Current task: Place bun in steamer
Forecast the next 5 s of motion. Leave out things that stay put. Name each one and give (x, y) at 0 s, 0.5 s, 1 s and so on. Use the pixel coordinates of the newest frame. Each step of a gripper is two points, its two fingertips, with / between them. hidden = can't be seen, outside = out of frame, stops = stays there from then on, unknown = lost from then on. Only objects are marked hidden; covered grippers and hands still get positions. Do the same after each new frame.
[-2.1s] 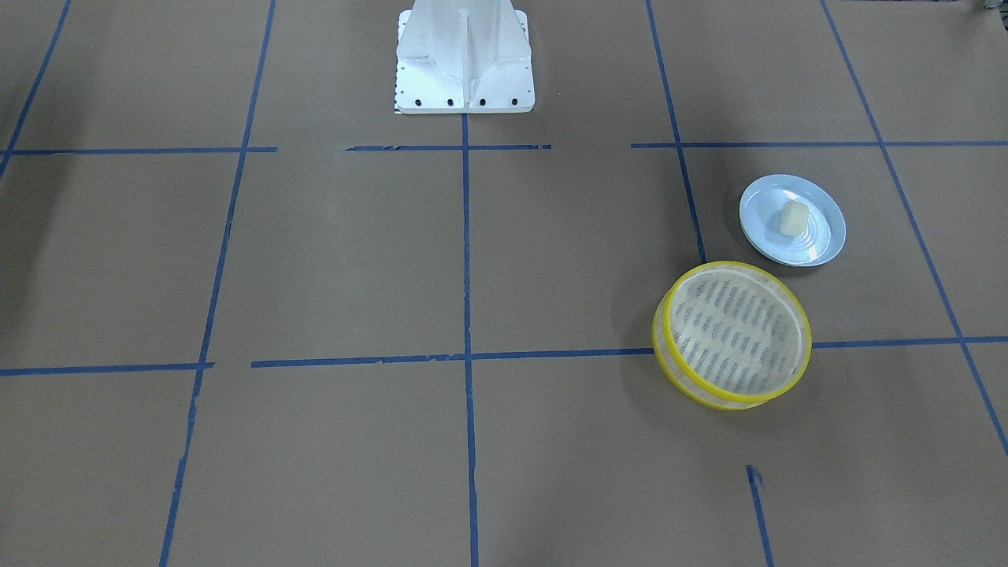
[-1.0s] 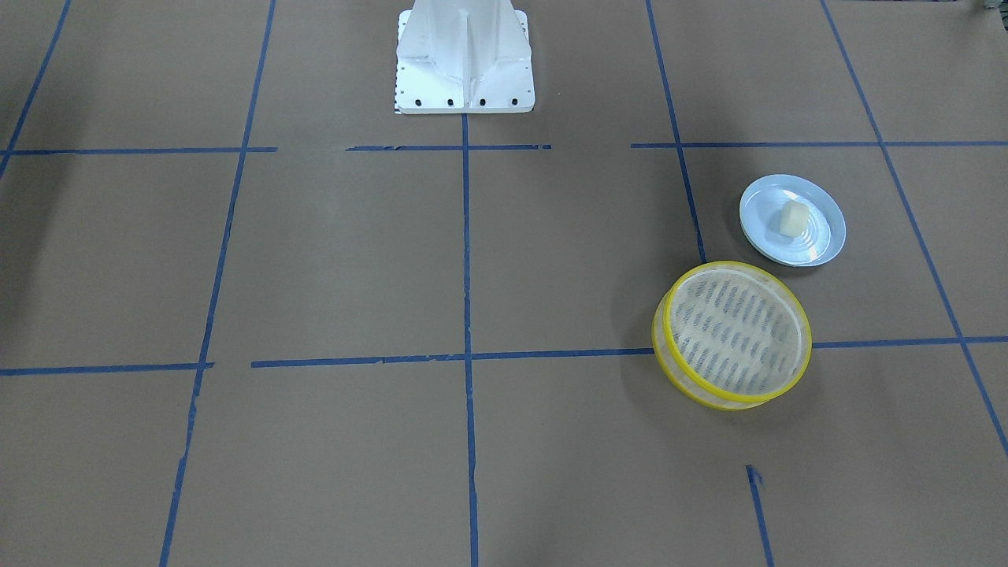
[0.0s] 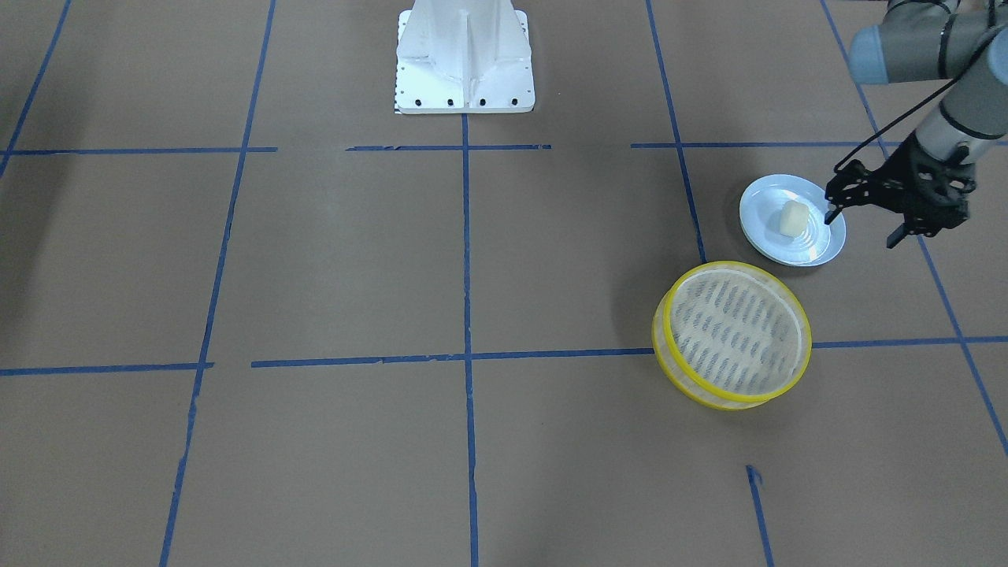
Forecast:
white bun: (794, 217) (794, 217) (794, 217) (794, 217) (794, 217) (791, 218) (789, 219) (793, 220) (797, 221) (803, 233) (795, 266)
robot's left gripper: (887, 245)/(829, 223) (827, 218)/(778, 200) (814, 217)/(767, 204) (817, 219)/(769, 206) (808, 223)/(766, 212) (801, 227)/(766, 217) (795, 226)/(768, 219) (789, 226)/(771, 221) (789, 226)/(774, 222) (811, 230)/(797, 226) (796, 273)/(780, 269)

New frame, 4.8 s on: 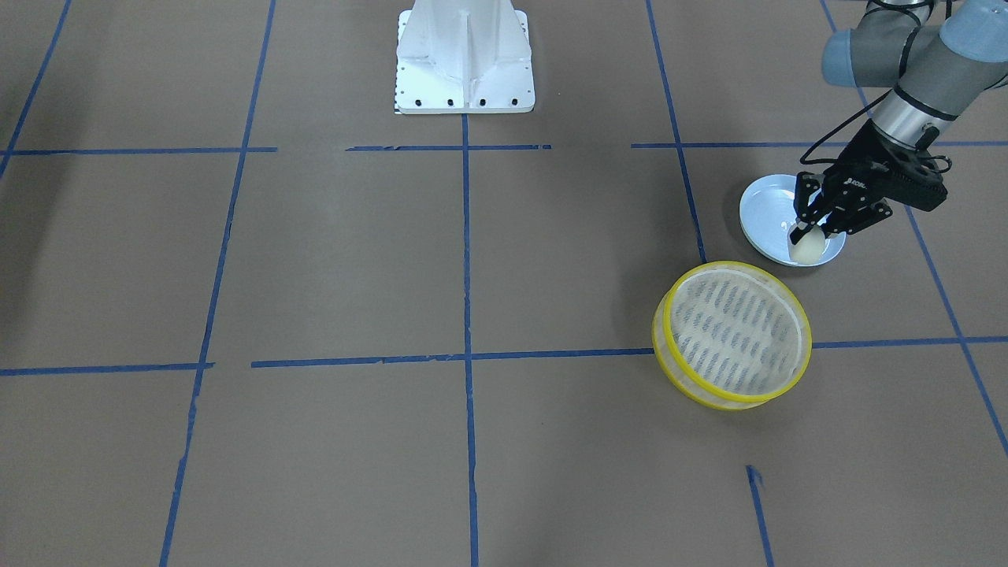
white bun: (808, 246) (774, 299) (748, 335) (742, 333) (737, 331) stops
robot's left gripper: (806, 251)/(791, 246) (774, 317)/(757, 314) (739, 334)/(723, 333) (737, 332)/(717, 331) (740, 331)/(716, 330) (747, 329)/(710, 327) (762, 325)/(708, 322) (876, 331)/(814, 323) outside outside outside

